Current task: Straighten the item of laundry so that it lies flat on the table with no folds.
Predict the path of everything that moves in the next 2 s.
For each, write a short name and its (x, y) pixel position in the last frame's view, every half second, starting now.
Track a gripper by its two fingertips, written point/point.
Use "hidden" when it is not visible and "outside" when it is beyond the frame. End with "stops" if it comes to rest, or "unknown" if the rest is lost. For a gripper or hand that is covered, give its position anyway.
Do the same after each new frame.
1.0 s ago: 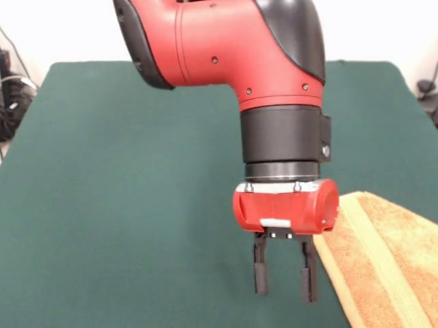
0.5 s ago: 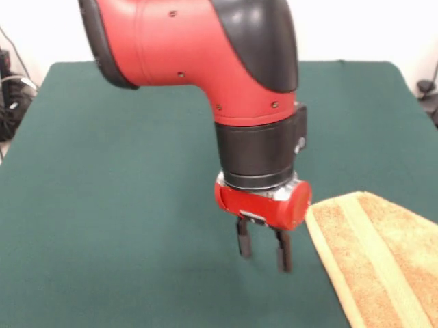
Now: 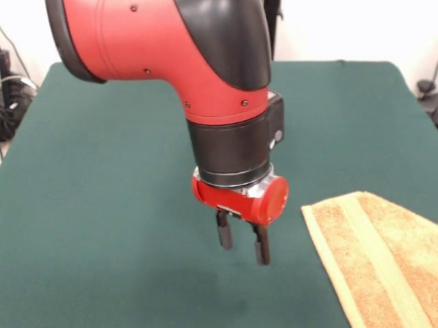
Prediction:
robot gripper: (227, 248)/(264, 264) (220, 276)/(257, 294) (298, 302)/(343, 319) (373, 281)/(424, 292) (350, 258)/(404, 270)

